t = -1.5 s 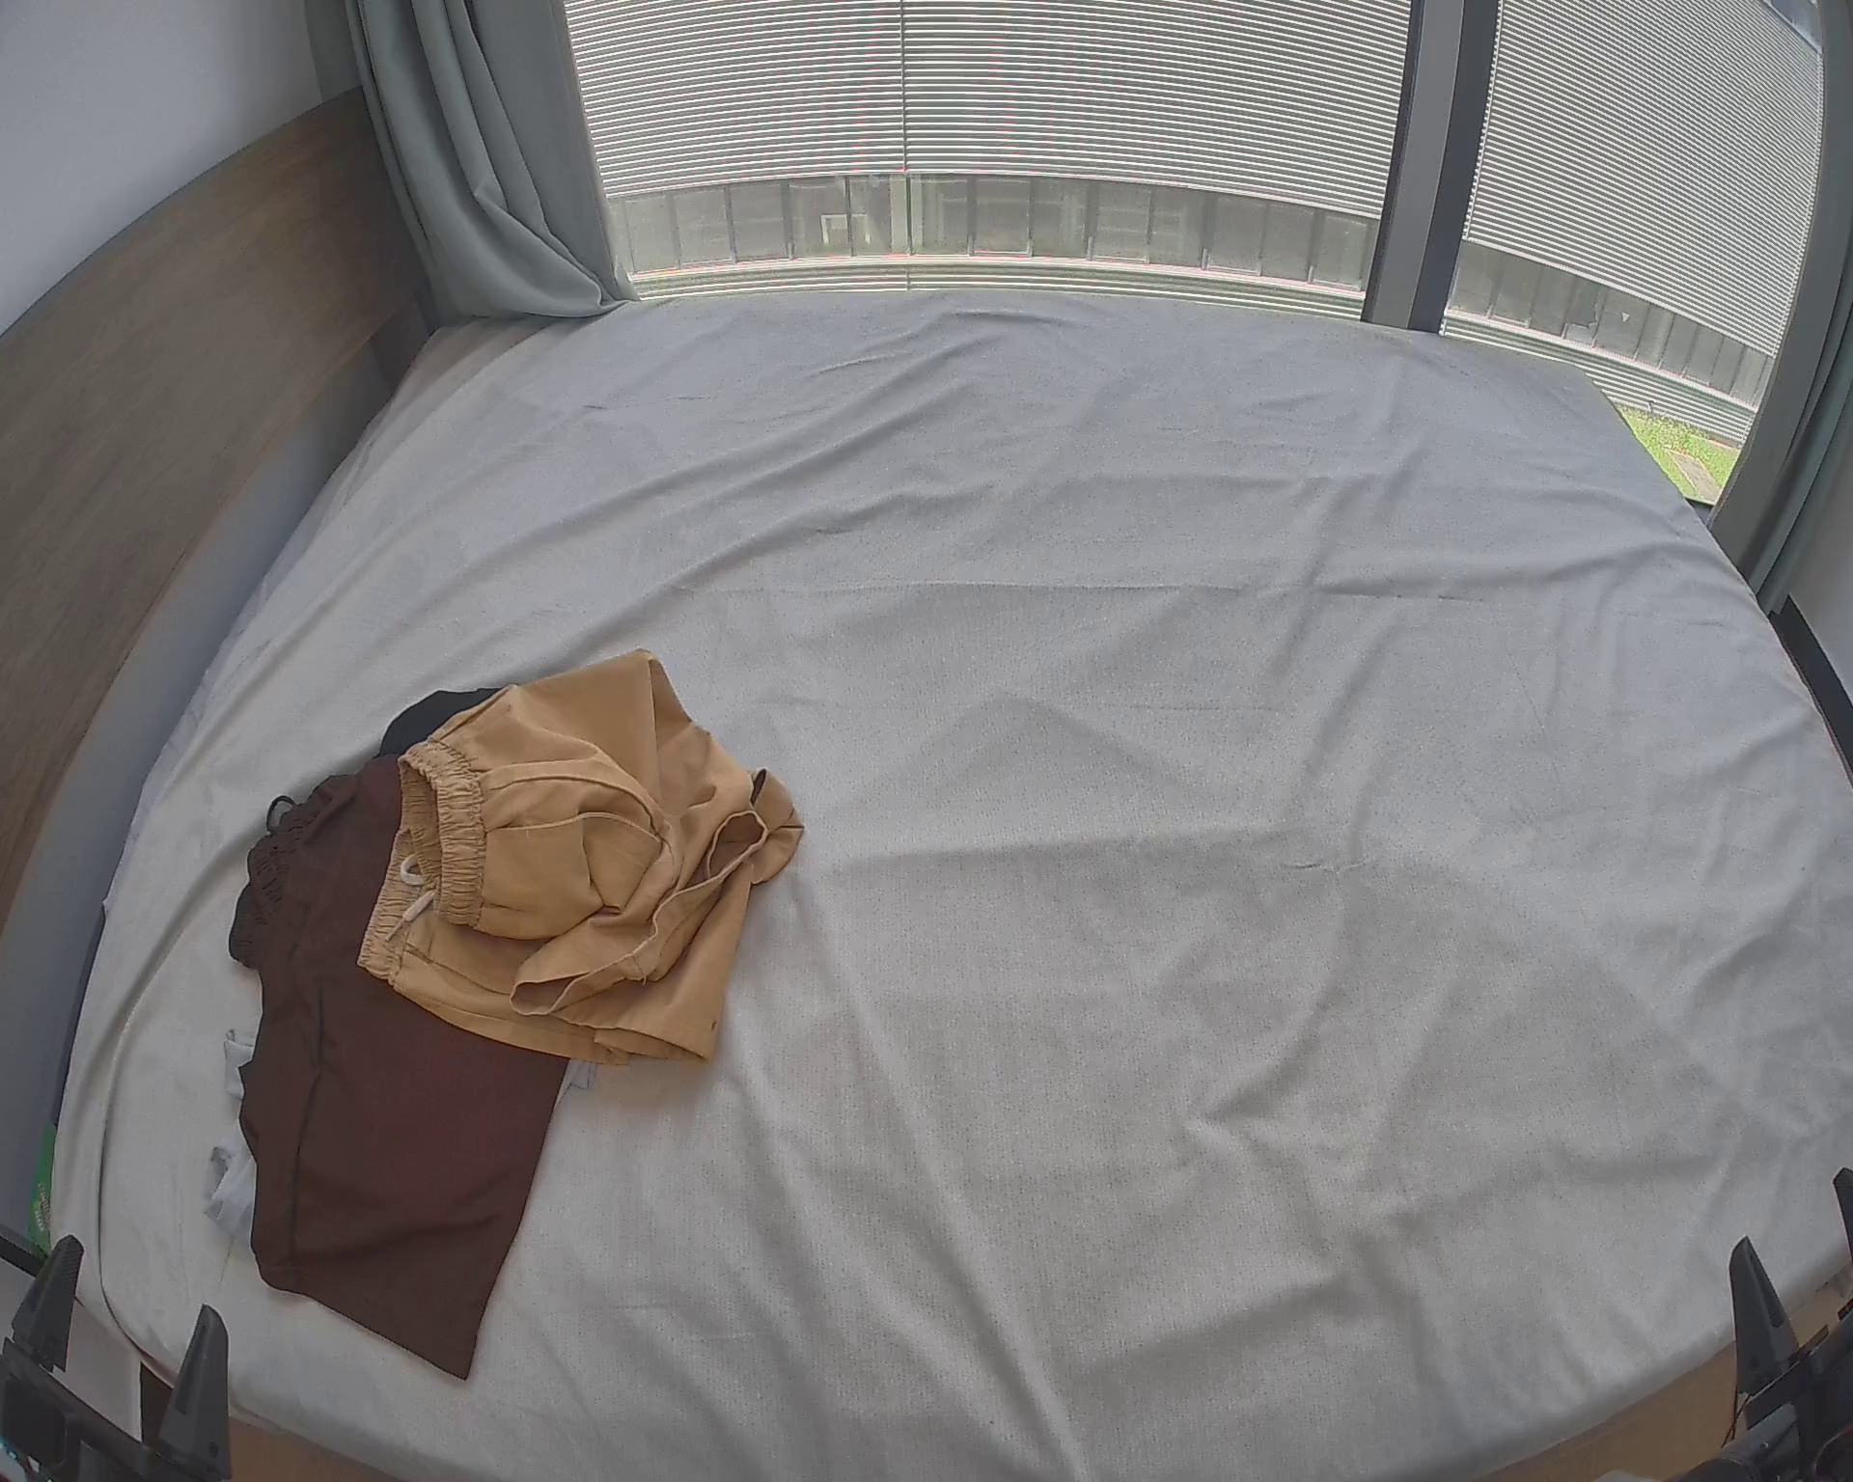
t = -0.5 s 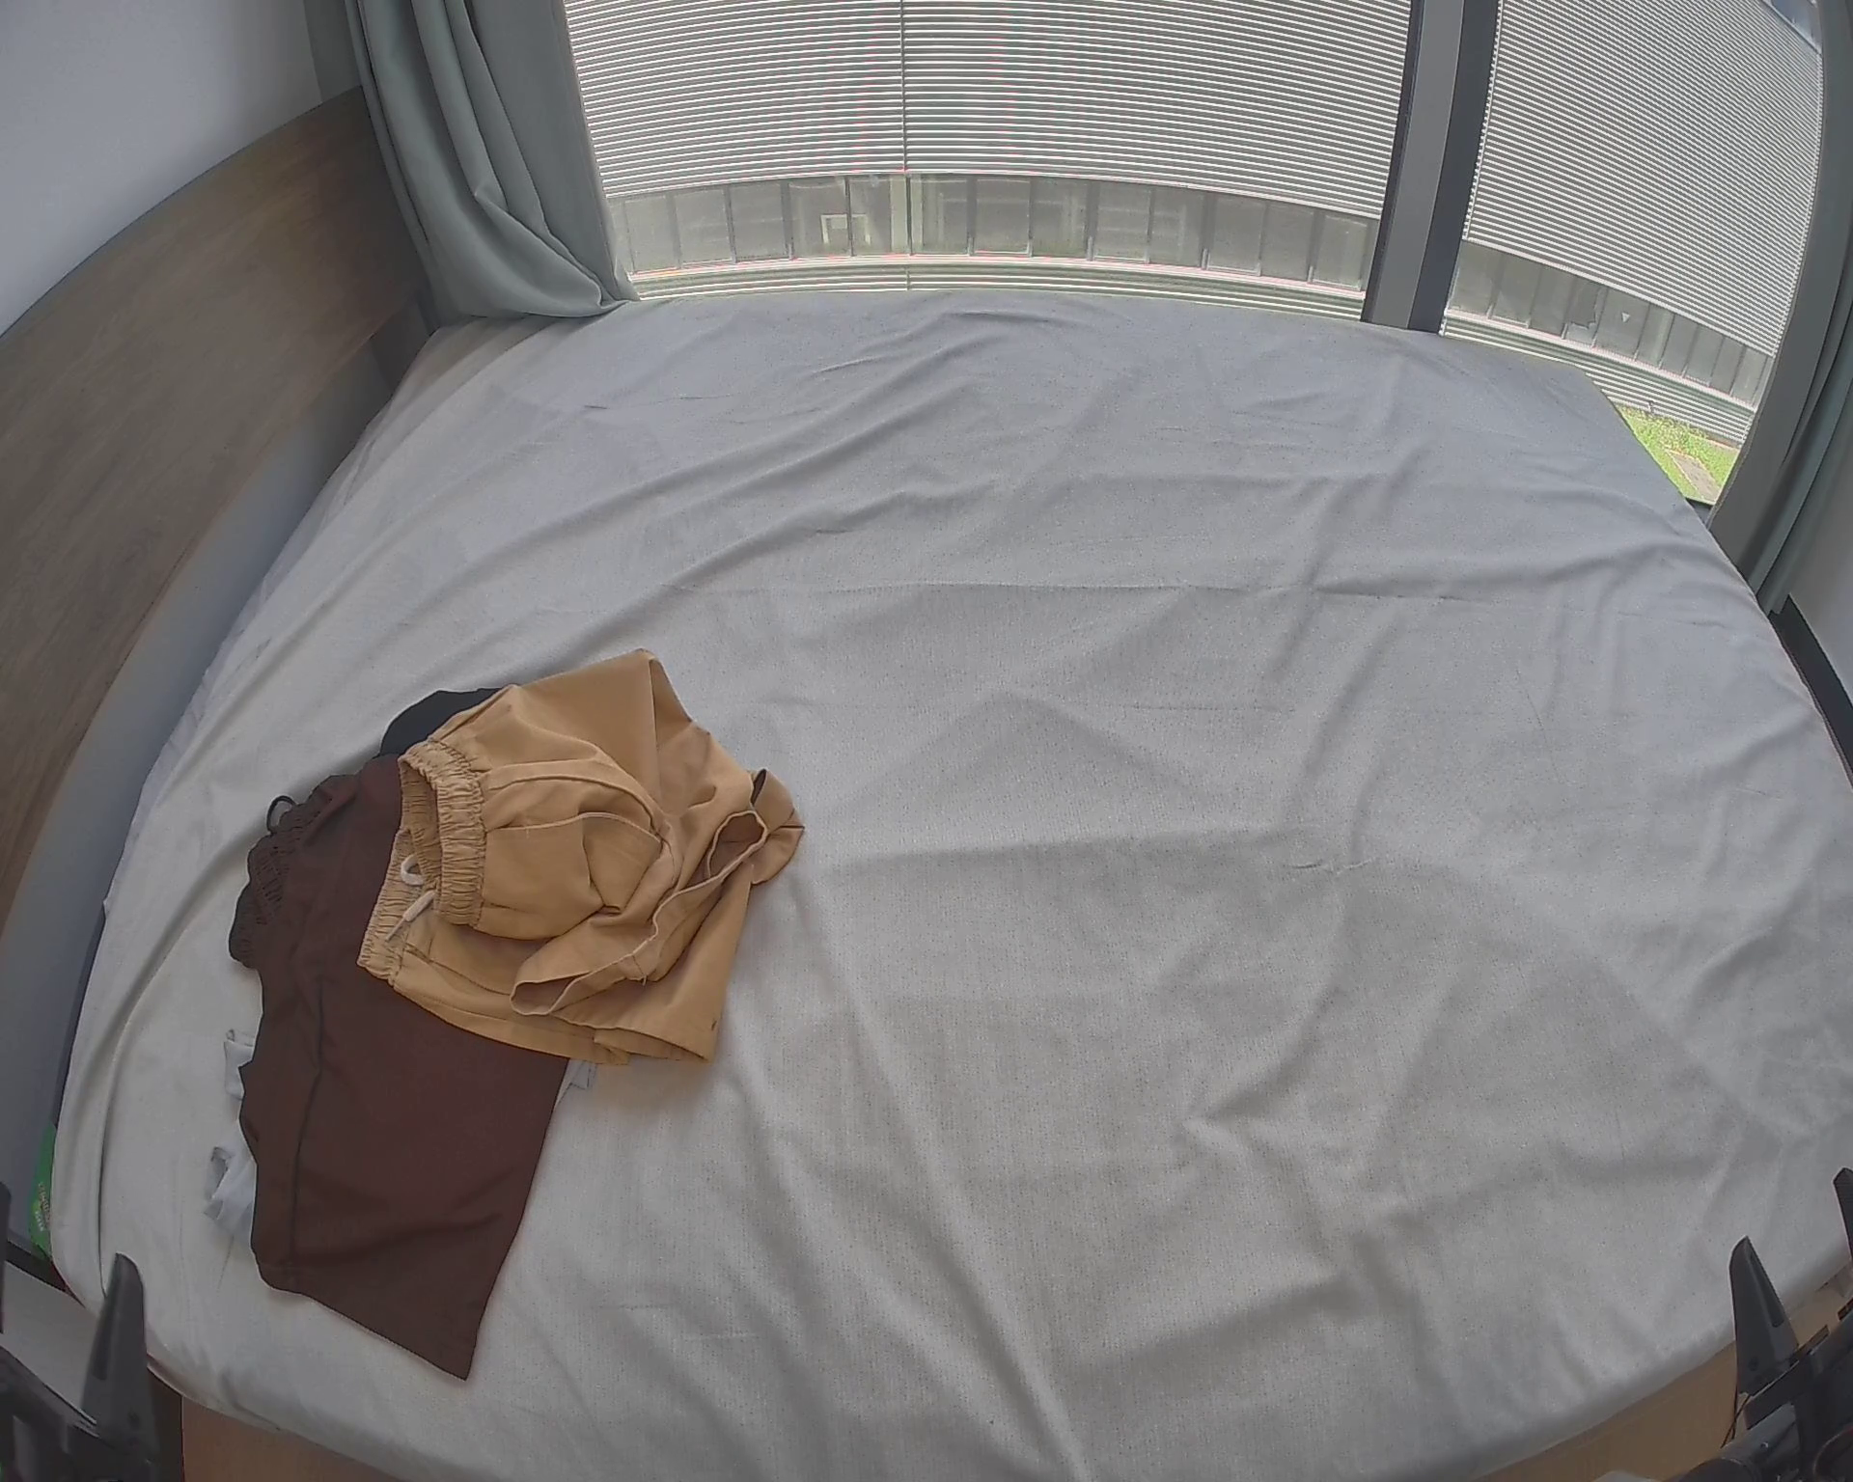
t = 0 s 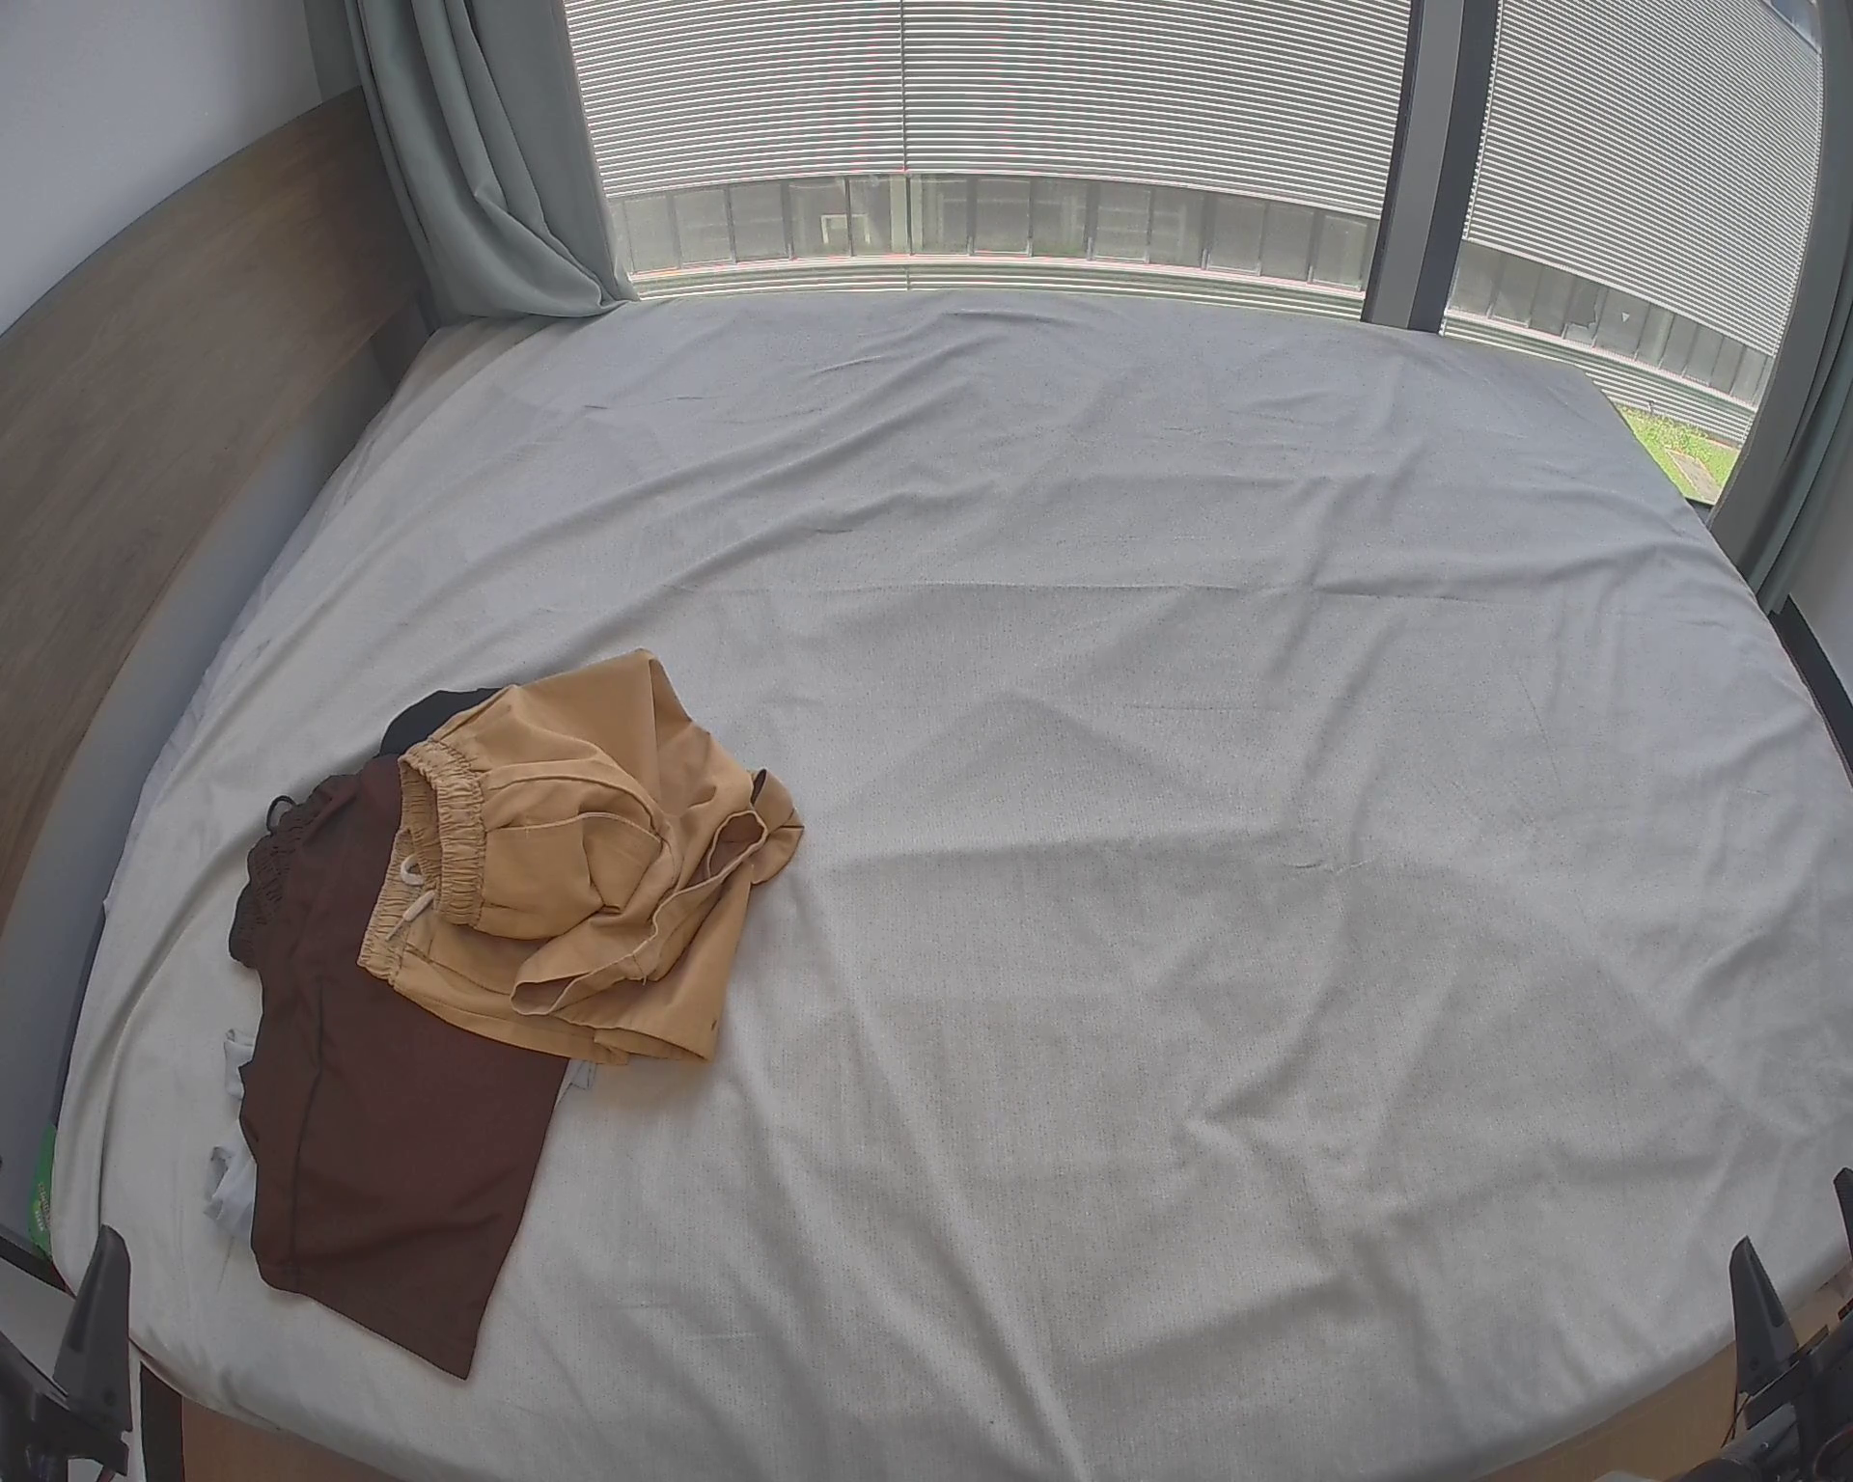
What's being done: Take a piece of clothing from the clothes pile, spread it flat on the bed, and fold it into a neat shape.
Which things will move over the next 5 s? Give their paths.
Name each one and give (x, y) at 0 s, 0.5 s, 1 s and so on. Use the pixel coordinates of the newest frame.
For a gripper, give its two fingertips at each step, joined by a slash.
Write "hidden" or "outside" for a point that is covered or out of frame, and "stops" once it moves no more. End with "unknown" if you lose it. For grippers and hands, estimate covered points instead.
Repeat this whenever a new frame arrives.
robot's left gripper: outside/(113, 1232) (60, 1115)/(152, 1177) (132, 1040)/(220, 1071) (233, 1002)/(330, 1029) (291, 967)/(368, 980) (324, 896)/(403, 889) (366, 880)/(449, 862) (396, 841)/(478, 819) (422, 826)/(503, 802) (436, 814)/(517, 792) (474, 829)/(555, 809)

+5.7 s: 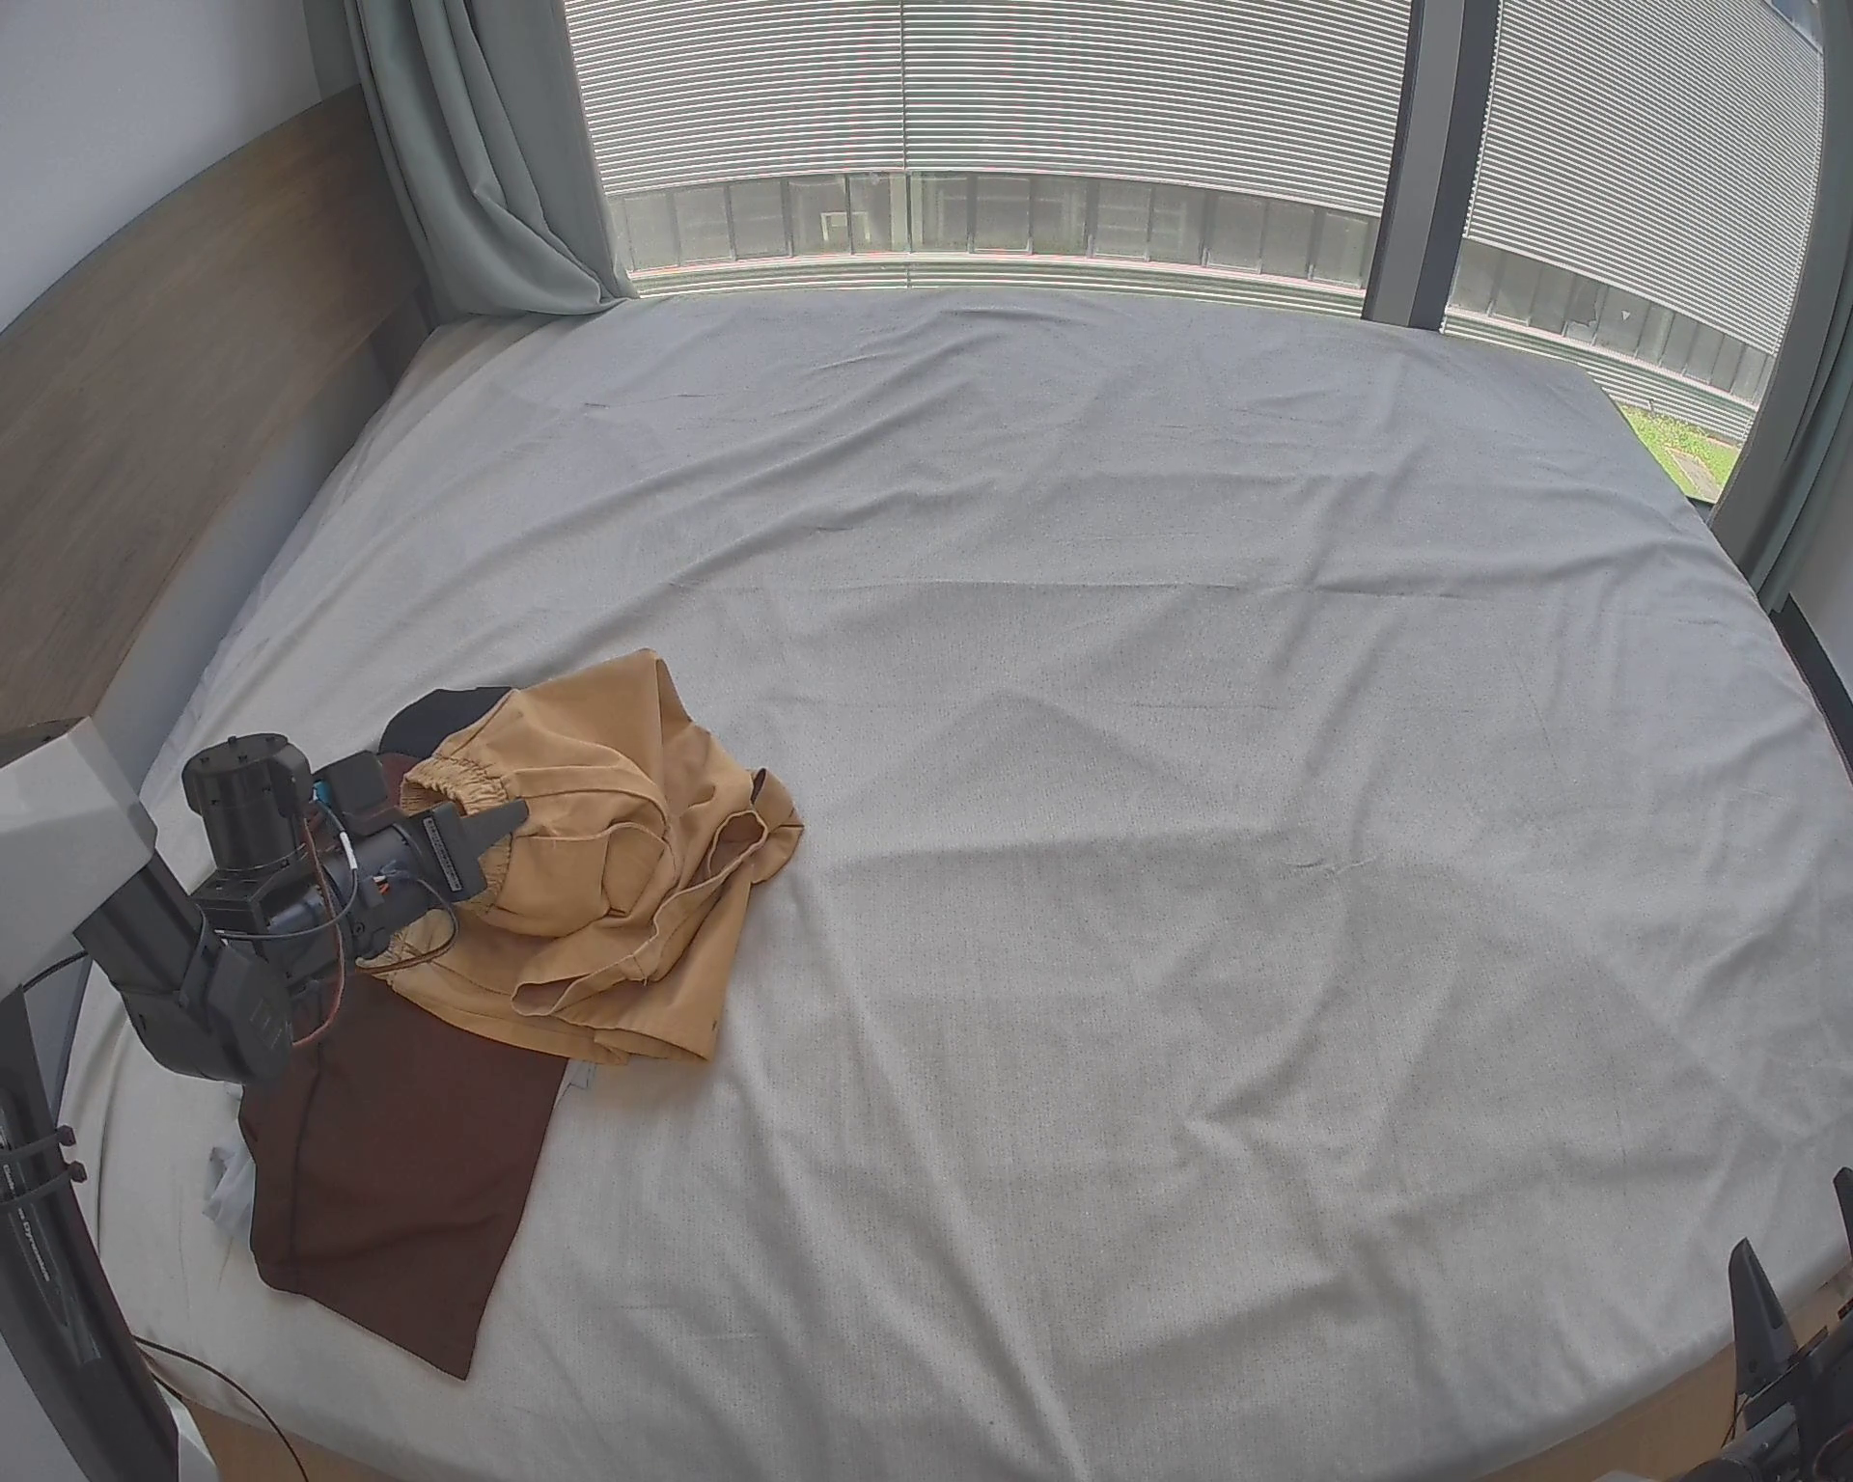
tan drawstring shorts: (585, 863) (585, 863) (585, 863) (585, 863) (590, 863) (602, 865) (624, 871) (646, 877) (714, 884) (805, 894) (944, 927)
robot's left gripper: (520, 814)/(525, 812) (499, 833)/(502, 830) (471, 824)/(474, 821) (458, 811)/(461, 809) (467, 814)/(470, 812) (496, 804)/(499, 801) (530, 744)/(533, 738) (601, 689)/(605, 682) (728, 644)/(733, 635) (877, 627)/(882, 618) (1082, 632)/(1090, 622)

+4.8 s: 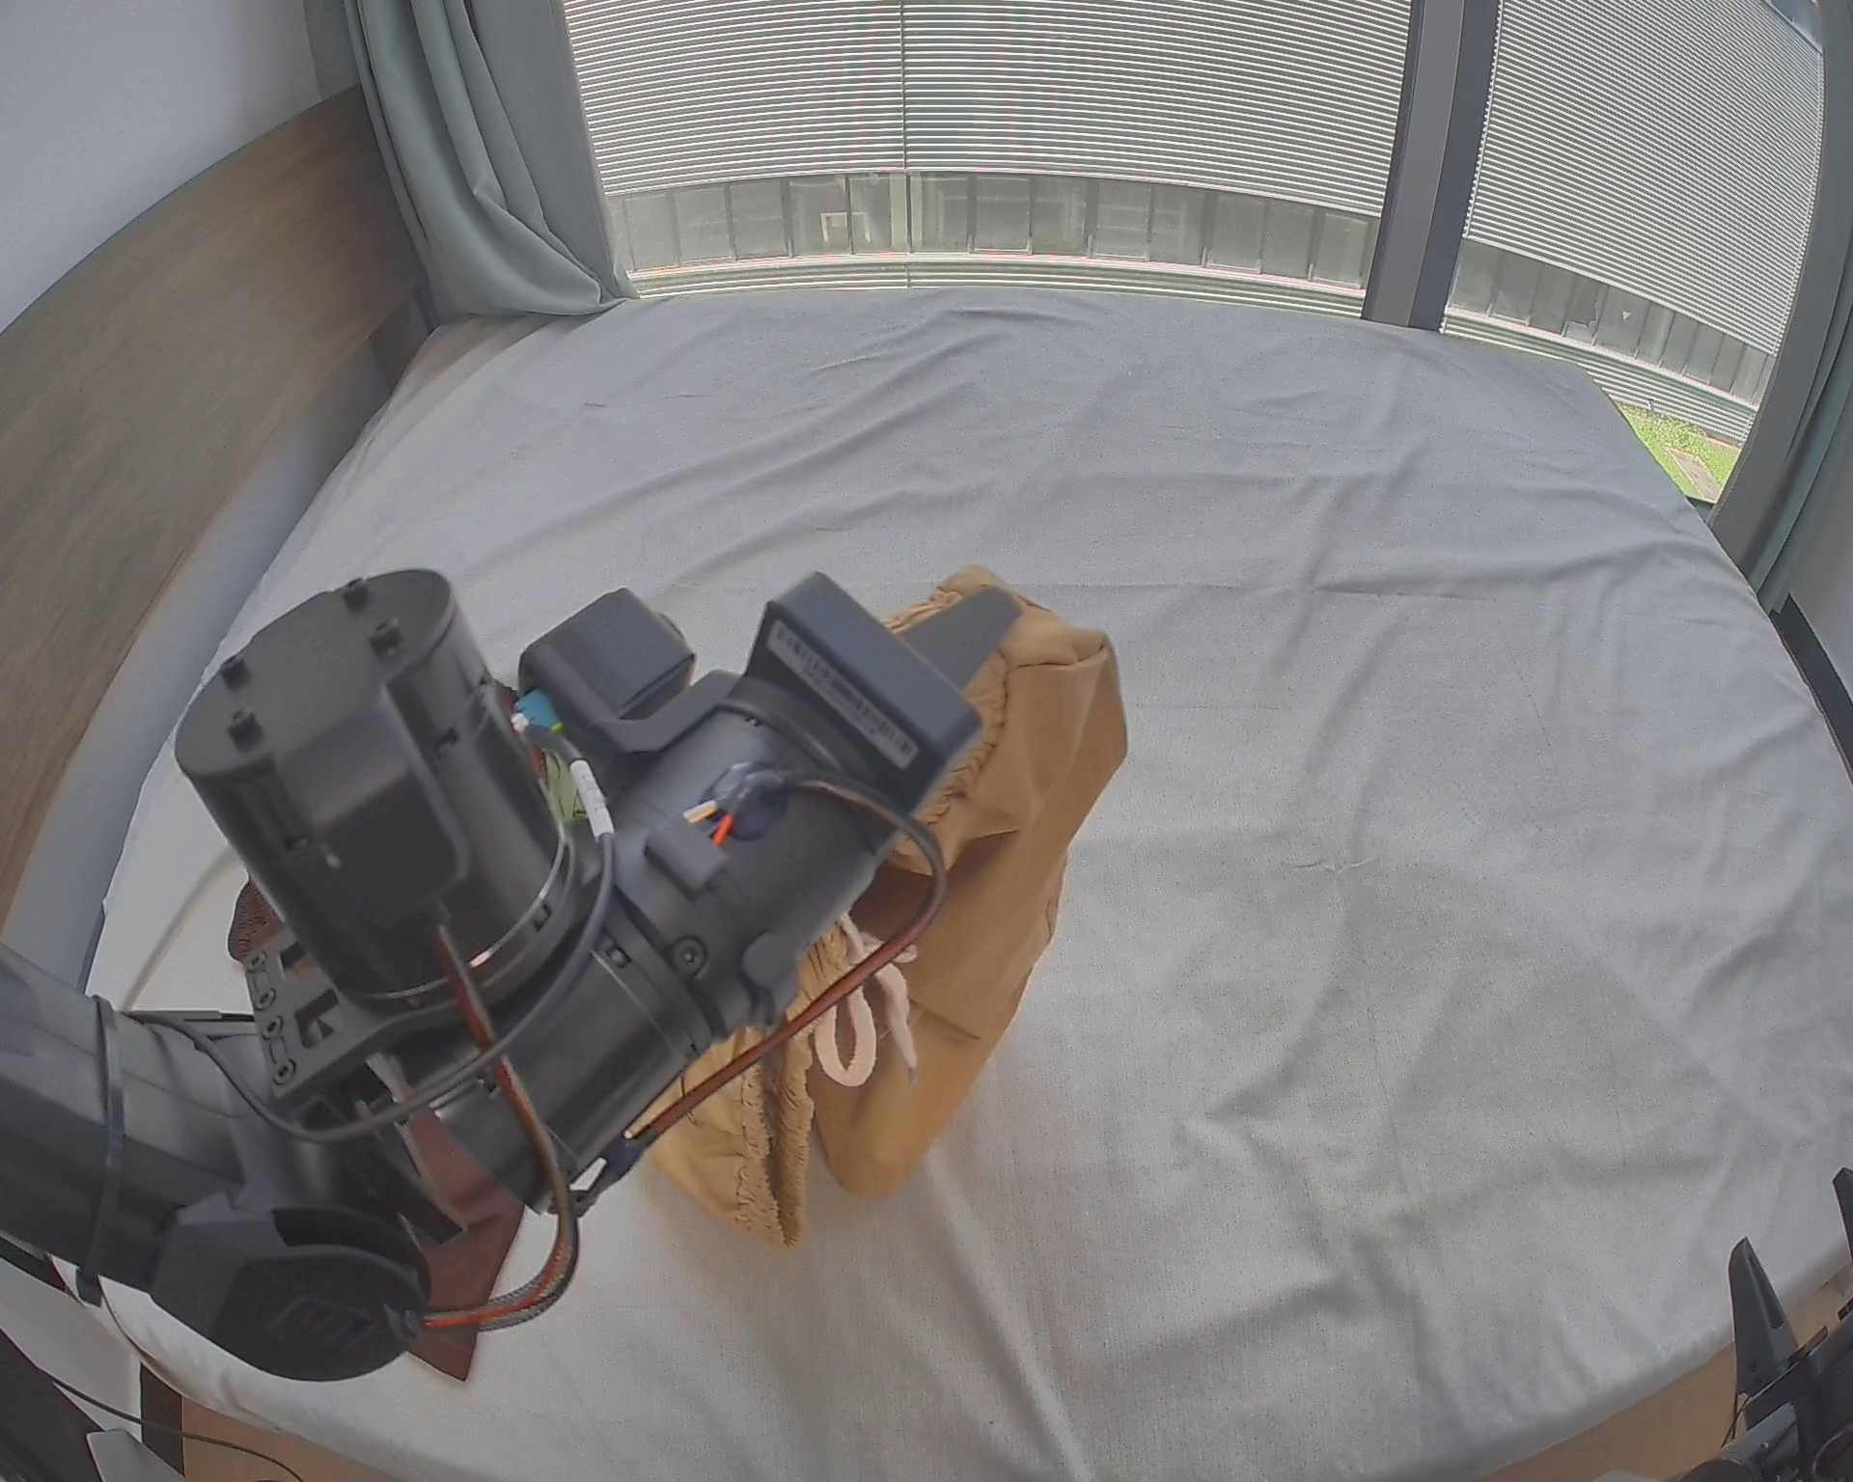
tan drawstring shorts: (877, 903) (1045, 964) (1204, 999) (1390, 912) (1132, 999) (1048, 1042) (1021, 1042) (998, 1048) (979, 1057) stops
robot's left gripper: (998, 621)/(1005, 611) (1247, 682)/(1256, 672) (1479, 661)/(1489, 650) (1564, 312)/(1570, 296) (1157, 717)/(1164, 707) (949, 830)/(954, 824) (829, 829)/(834, 824) (713, 863)/(719, 860) (629, 906)/(636, 906) (616, 908)/(623, 908) (631, 903)/(637, 902)

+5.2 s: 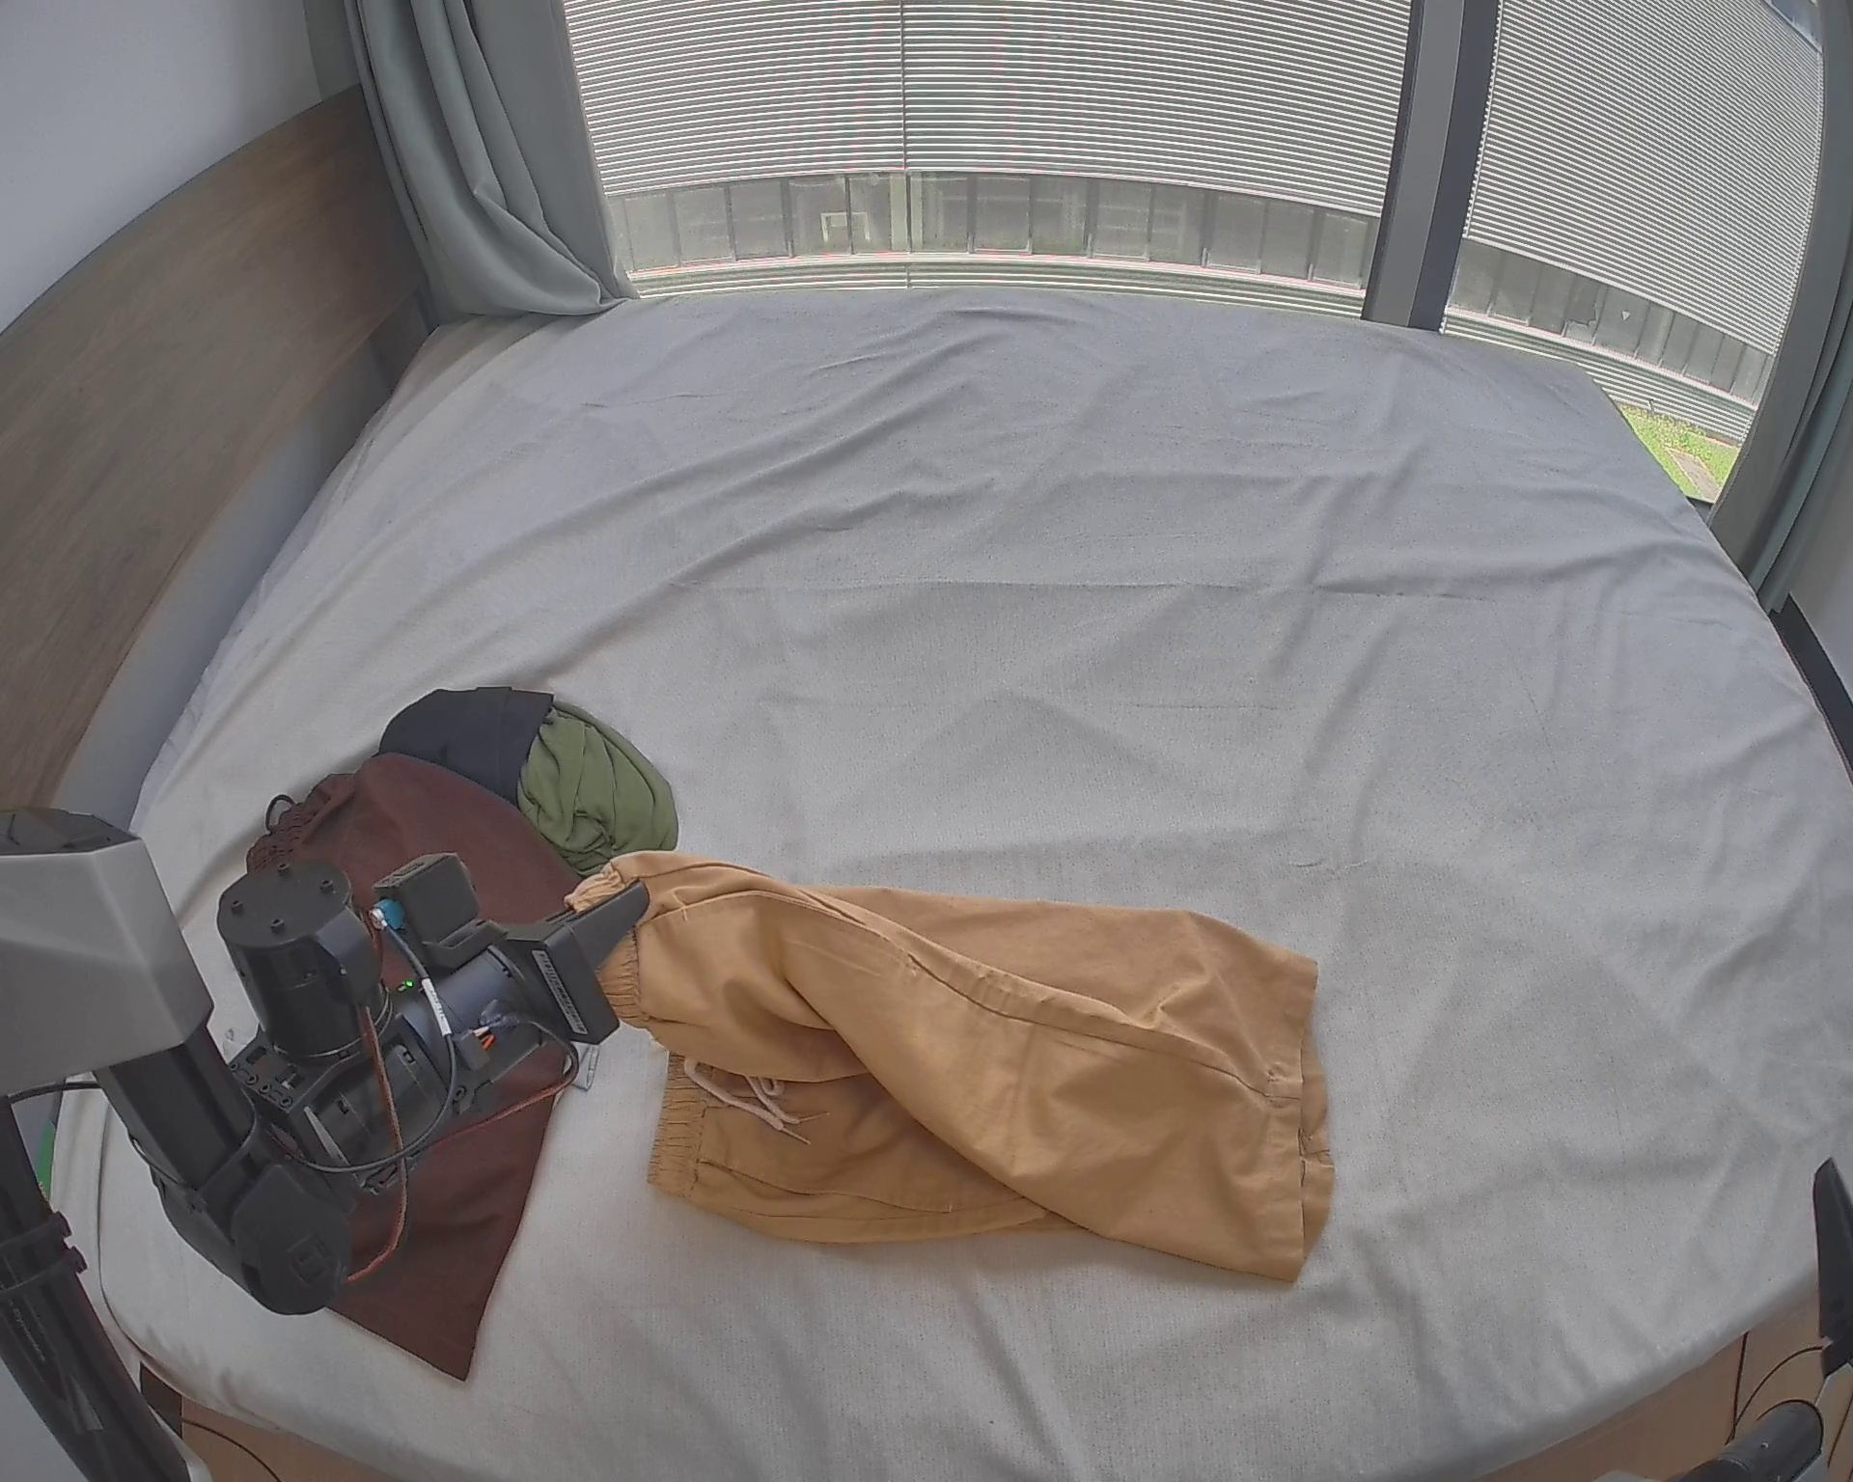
robot's right gripper: (1826, 1163)/outside (1755, 1112)/(1827, 1055) (1671, 1104)/(1743, 1062) (1581, 1145)/(1645, 1085) (1508, 1072)/(1574, 1024) (1410, 1017)/(1484, 991) (1333, 1032)/(1409, 1025) (1294, 1042)/(1370, 1050) (1266, 1053)/(1339, 1070) (1238, 1095)/(1312, 1112) (1192, 1064)/(1255, 1093)

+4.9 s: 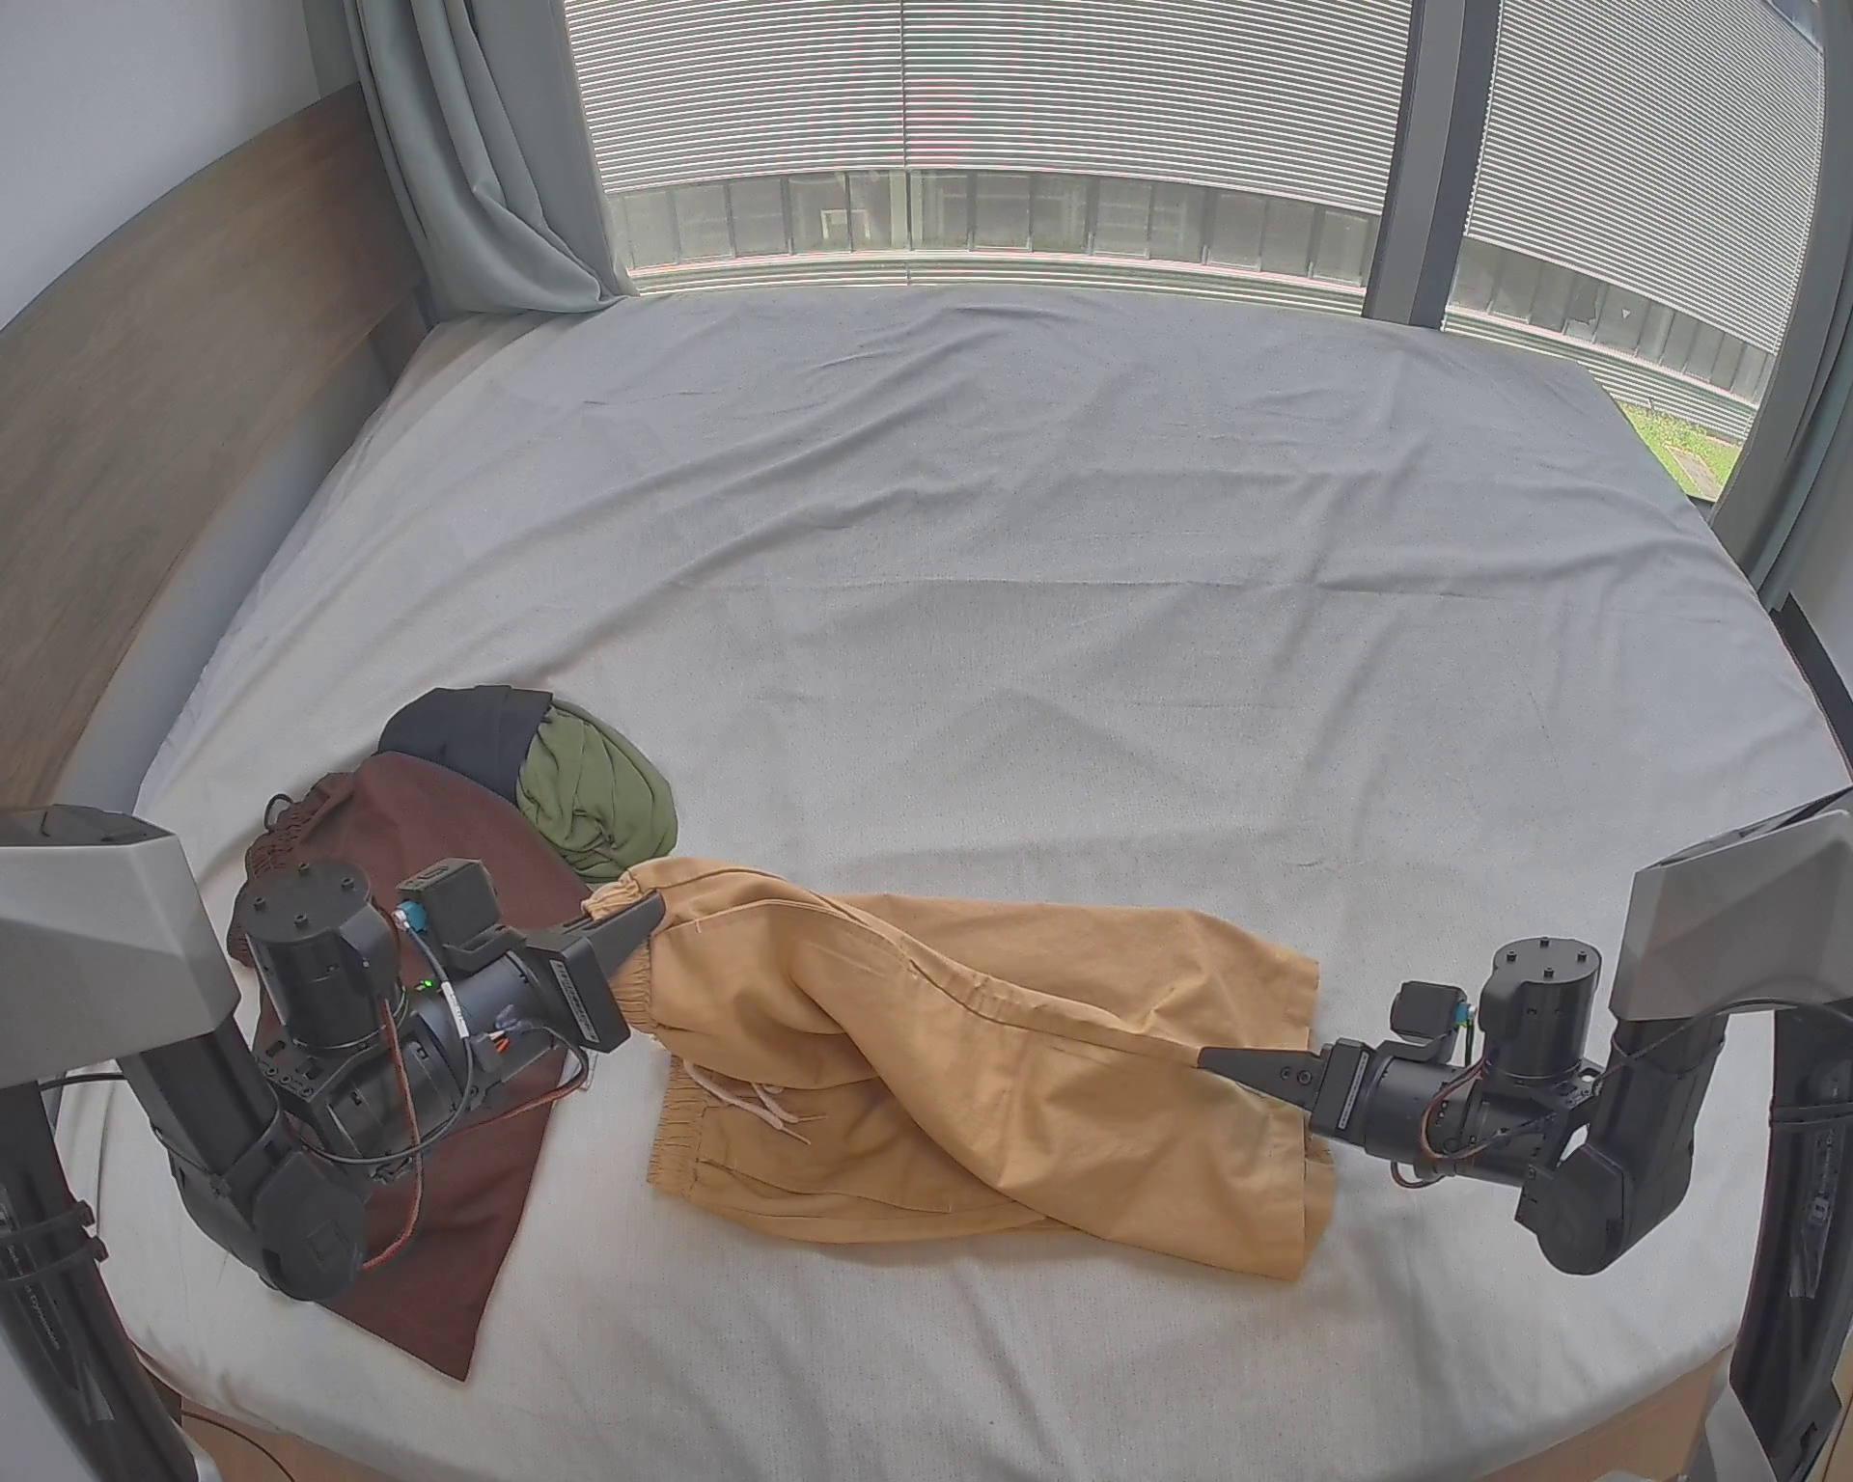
tan drawstring shorts: (976, 1062) (976, 1062) (975, 1062) (972, 1060) (969, 1060) (968, 1063) (967, 1065) (967, 1062) (958, 1042) (970, 1020) (977, 1002)
robot's left gripper: (653, 906)/(660, 907) (653, 906)/(659, 907) (647, 908)/(653, 909) (625, 909)/(631, 910) (605, 919)/(611, 919) (609, 922)/(615, 923) (611, 921)/(617, 921) (612, 915)/(618, 916) (618, 873)/(624, 873) (645, 830)/(651, 832) (631, 786)/(636, 788)
robot's right gripper: (1204, 1052)/(1268, 1079) (1187, 1085)/(1250, 1113) (1238, 1069)/(1241, 1071) (1260, 1052)/(1262, 1053) (1289, 1031)/(1291, 1032) (1236, 1020)/(1274, 1042) (1187, 1037)/(1229, 1055) (1203, 1036)/(1211, 1040) (1220, 988)/(1221, 988) (1249, 911)/(1250, 911) (1280, 858)/(1281, 858)

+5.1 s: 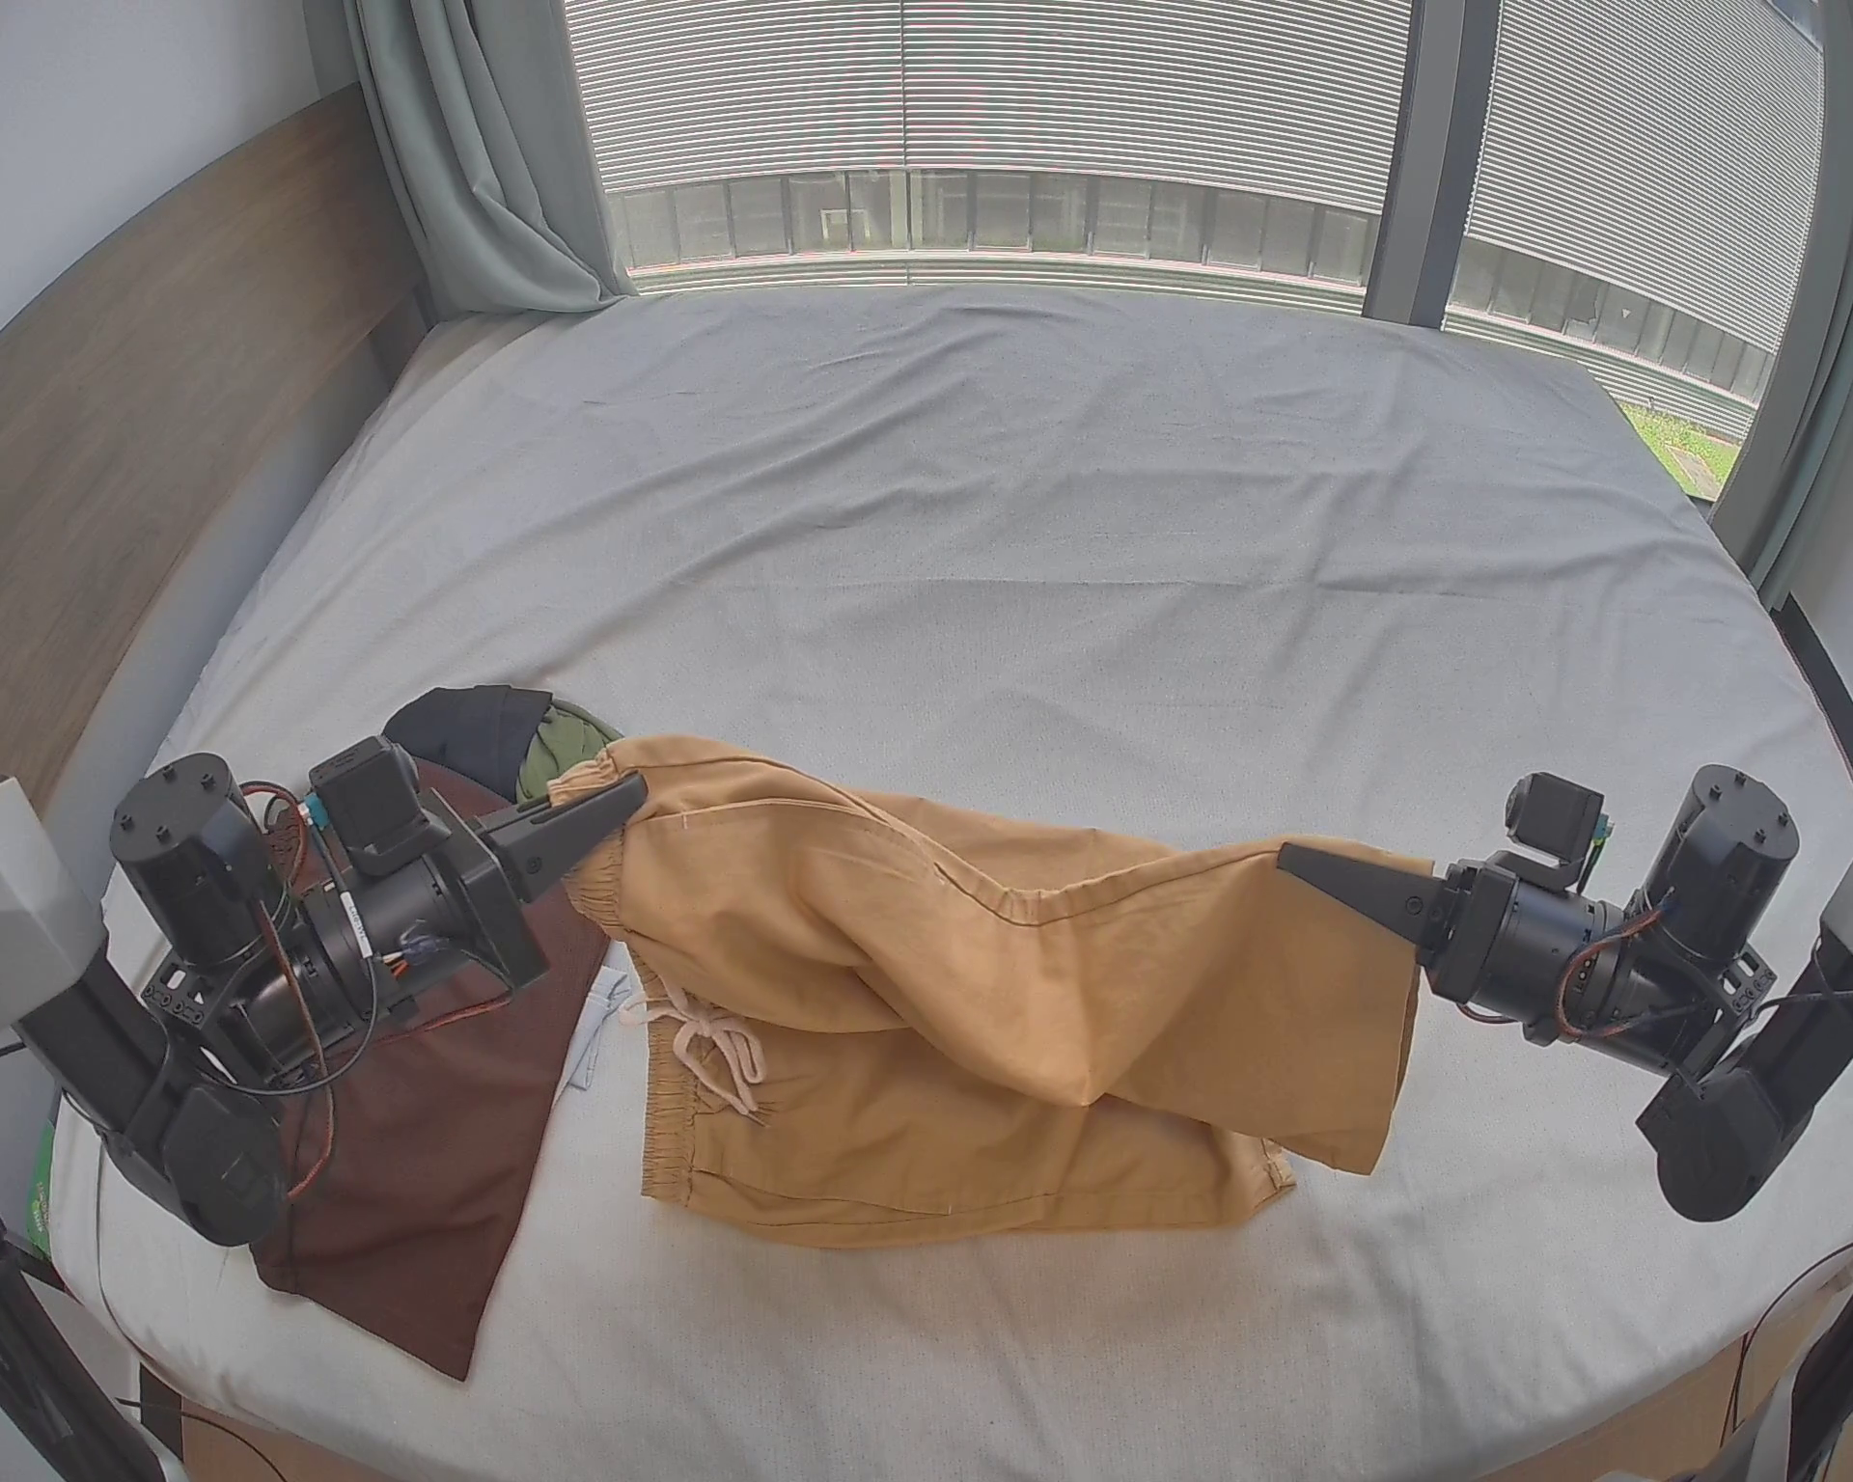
tan drawstring shorts: (979, 999) (970, 994) (961, 990) (960, 982) (967, 970) (979, 944) (987, 932) (990, 929) (981, 927) (971, 916) (961, 903)
robot's left gripper: (635, 787)/(640, 790) (586, 789)/(590, 793) (558, 775)/(562, 779) (538, 762)/(542, 765) (541, 762)/(545, 765) (539, 752)/(543, 754) (532, 740)/(536, 742) (532, 743)/(537, 745) (526, 735)/(531, 736) (548, 713)/(553, 714) (571, 708)/(576, 708)
robot's right gripper: (1284, 850)/(1286, 850) (1297, 825)/(1298, 825) (1315, 795)/(1316, 795) (1341, 766)/(1341, 767) (1369, 741)/(1369, 741) (1391, 721)/(1392, 722) (1416, 706)/(1416, 707) (1427, 697)/(1428, 698) (1407, 700)/(1408, 701) (1370, 648)/(1372, 649) (1340, 634)/(1342, 635)

